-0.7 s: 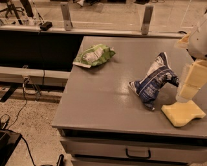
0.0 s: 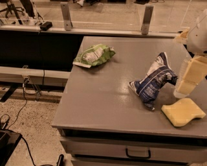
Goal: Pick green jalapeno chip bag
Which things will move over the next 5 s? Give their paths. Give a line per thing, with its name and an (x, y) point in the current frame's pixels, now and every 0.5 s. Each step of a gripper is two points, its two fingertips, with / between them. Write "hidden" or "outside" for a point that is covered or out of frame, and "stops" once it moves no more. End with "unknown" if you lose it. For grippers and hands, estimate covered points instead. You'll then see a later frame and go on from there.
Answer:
robot gripper with yellow fingers: (179, 95)/(175, 40) (167, 78)/(163, 24) (155, 62)/(151, 9) (139, 57)/(135, 9) (123, 53)/(119, 9) (111, 52)/(106, 11) (105, 57)/(101, 18) (99, 62)/(96, 25) (98, 66)/(94, 31) (98, 70)/(95, 36) (97, 71)/(94, 45)

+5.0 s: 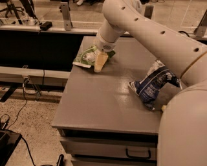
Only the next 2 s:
green jalapeno chip bag: (94, 56) (94, 58) (95, 55) (97, 50) (98, 46)
robot gripper with yellow fingers: (97, 71)/(94, 45) (96, 68)/(95, 53) (97, 63)/(96, 52) (99, 58)/(98, 48) (101, 53)/(100, 43)

